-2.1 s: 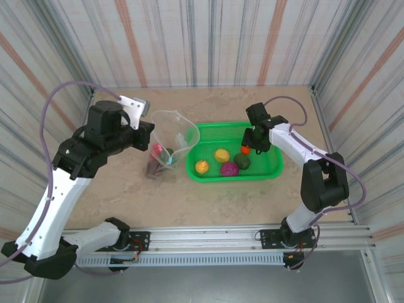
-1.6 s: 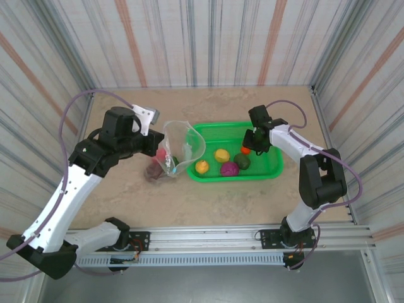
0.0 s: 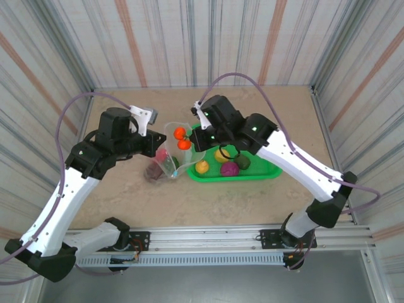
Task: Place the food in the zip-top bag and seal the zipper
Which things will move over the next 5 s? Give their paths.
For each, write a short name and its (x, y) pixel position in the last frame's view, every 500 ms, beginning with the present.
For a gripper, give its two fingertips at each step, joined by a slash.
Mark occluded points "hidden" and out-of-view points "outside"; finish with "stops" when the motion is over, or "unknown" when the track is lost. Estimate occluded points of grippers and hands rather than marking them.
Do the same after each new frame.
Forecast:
pair of orange-red tomatoes: (182, 139) (173, 145) (172, 155) stops
yellow lemon: (222, 155) (222, 155) (222, 155) (222, 155) (222, 155) (222, 155) (222, 155) hidden (217, 146) stops
robot's right gripper: (192, 139)/(192, 139) (176, 145)/(177, 145) (170, 146)/(179, 145) (185, 128)/(191, 128) (221, 145)/(242, 146) (214, 153)/(236, 151) (213, 159)/(230, 156) (217, 156)/(227, 154) (209, 144)/(228, 143) (209, 145)/(224, 149) (215, 145)/(222, 147)

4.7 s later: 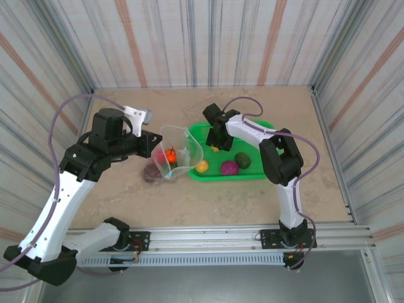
yellow lemon: (217, 145) (220, 143) (225, 118) (179, 145) (177, 158) (176, 169) (177, 172) (178, 173) stops
robot's right gripper: (212, 145)/(223, 148) (216, 143)/(224, 145) (220, 121)/(229, 122) (178, 151)/(186, 147) (170, 156)/(178, 154) (166, 155)/(178, 152) (178, 141)/(185, 139) (214, 136)/(233, 137) (204, 156)/(222, 158) (194, 165)/(209, 166) (198, 167)/(208, 167)

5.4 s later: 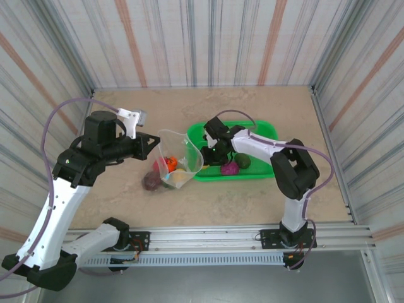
yellow-orange fruit: (205, 162) (207, 142) (192, 143) (176, 158) (172, 167) (171, 172) (165, 171) stops
robot's right gripper: (200, 164)/(209, 164) (212, 139)/(222, 139) (188, 153)/(197, 148) (171, 162)/(180, 157) (168, 167)/(181, 162) (172, 162)/(176, 160) (180, 146)/(196, 140) (211, 152)/(234, 148) (216, 164)/(239, 163) (217, 168)/(238, 167) (218, 167)/(234, 168)

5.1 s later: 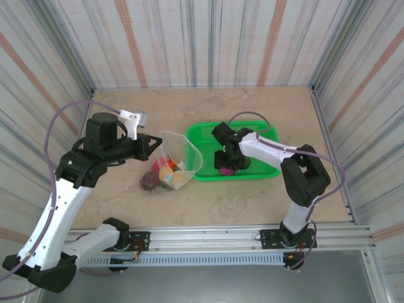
yellow-orange fruit: (165, 173) (165, 173) (164, 173) (162, 173) (161, 172) (159, 172) (157, 171) stops
purple cabbage: (227, 168) (222, 140) (204, 148) (186, 156) (169, 164) (168, 167) (167, 169) stops
robot's right gripper: (218, 167)/(234, 167) (214, 139)/(230, 138) (182, 150)/(196, 145) (166, 156)/(180, 151) (163, 167)/(177, 163) (162, 167)/(179, 161) (170, 162)/(174, 160) (183, 139)/(189, 138) (216, 143)/(239, 143) (231, 154)/(253, 155) (235, 158)/(249, 159)

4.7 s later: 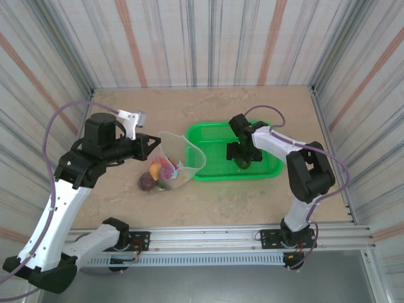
dark green avocado: (242, 160) (242, 155) (242, 150) (218, 148) (188, 147) (175, 154) (174, 159) (176, 163) (177, 167) (176, 169) (176, 170)
robot's left gripper: (159, 141)/(159, 141) (159, 141)/(159, 141) (159, 141)/(159, 141) (160, 141)/(160, 141) (160, 141)/(160, 141) (160, 141)/(160, 141) (160, 141)/(160, 141) (160, 141)/(160, 141) (159, 141)/(159, 141) (157, 140)/(157, 140) (151, 140)/(151, 140)
robot's right gripper: (231, 158)/(252, 158) (237, 157)/(246, 157) (237, 150)/(245, 151) (216, 129)/(225, 128) (180, 147)/(188, 143) (166, 156)/(173, 151) (164, 164)/(172, 160) (166, 161)/(171, 158) (171, 152)/(178, 149) (200, 151)/(216, 143) (239, 167)/(239, 167)

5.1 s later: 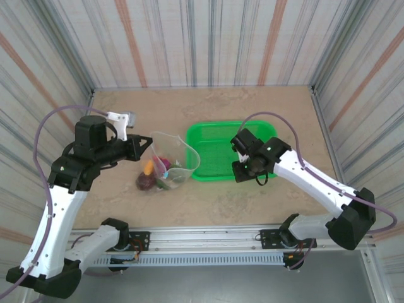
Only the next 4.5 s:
green plastic basket: (234, 151) (231, 136) (230, 127) stops
robot's left gripper: (151, 141)/(151, 141) (153, 142)/(153, 142) (157, 145)/(157, 145) (163, 143)/(163, 143) (161, 143)/(165, 143) (153, 141)/(161, 145) (169, 156)/(177, 167) (172, 148)/(174, 150) stops
robot's right gripper: (240, 175)/(240, 175) (240, 177)/(240, 177) (221, 144)/(227, 141) (192, 186)/(191, 173) (177, 170)/(177, 170) (178, 151)/(178, 151) (181, 150)/(181, 150) (179, 153)/(179, 153) stops

